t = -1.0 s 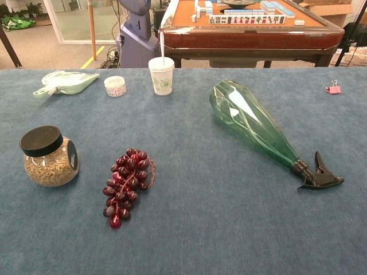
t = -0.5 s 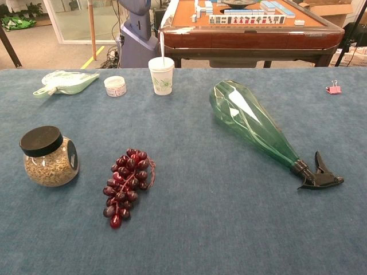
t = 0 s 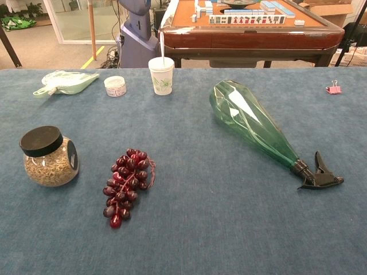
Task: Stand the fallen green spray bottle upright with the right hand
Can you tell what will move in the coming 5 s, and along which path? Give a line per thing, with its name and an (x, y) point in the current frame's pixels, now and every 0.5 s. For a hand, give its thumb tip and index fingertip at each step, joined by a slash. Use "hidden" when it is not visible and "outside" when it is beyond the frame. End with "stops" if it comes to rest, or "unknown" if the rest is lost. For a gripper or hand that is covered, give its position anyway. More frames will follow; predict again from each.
green spray bottle: (264, 130) (264, 130) (264, 130) (243, 136) (237, 137) (234, 137) (234, 137) (235, 135) (226, 111) (246, 77) (257, 79)
white five-fingered robot hand: outside (366, 146)/(365, 111) (331, 158)/(295, 126) (287, 177)/(249, 145) (263, 166)/(218, 131) (247, 153)/(200, 123) (239, 159)/(203, 142) (237, 154)/(213, 140) (222, 124)/(204, 103) (236, 78)/(240, 36) (258, 62)/(260, 35)

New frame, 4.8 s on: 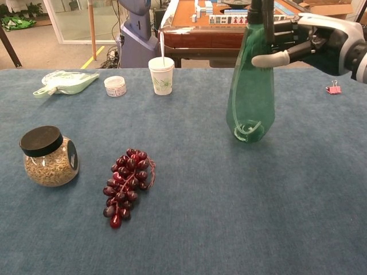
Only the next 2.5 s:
green spray bottle: (253, 78) (263, 81) stops
white five-fingered robot hand: (252, 61)/(256, 33) (267, 64)/(267, 38) (272, 70)/(262, 34) (317, 83)/(298, 36) (353, 93)/(327, 38) outside

